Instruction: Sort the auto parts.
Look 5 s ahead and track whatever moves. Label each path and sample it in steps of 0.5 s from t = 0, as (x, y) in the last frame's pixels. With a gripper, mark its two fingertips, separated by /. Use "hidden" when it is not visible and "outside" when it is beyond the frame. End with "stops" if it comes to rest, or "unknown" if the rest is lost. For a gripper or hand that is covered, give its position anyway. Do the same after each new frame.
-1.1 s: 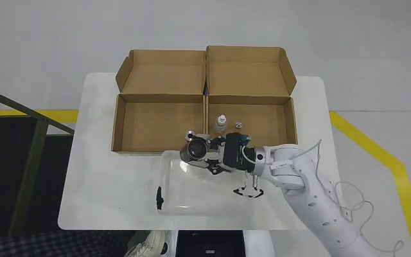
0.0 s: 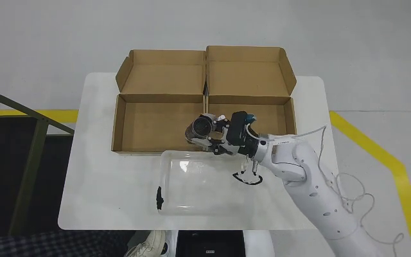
black cylindrical part: (199, 128) (191, 120) (187, 112) (186, 113) (187, 118) (189, 123) stops
robot's right gripper: (192, 137)/(199, 119) (184, 127)/(191, 111) (180, 119)/(189, 105) (178, 119)/(187, 106) (180, 122)/(188, 110) (180, 127)/(190, 112) (170, 129)/(185, 105) (175, 140)/(198, 100) (224, 142)/(257, 102) (263, 147)/(300, 118) (289, 154)/(329, 133)

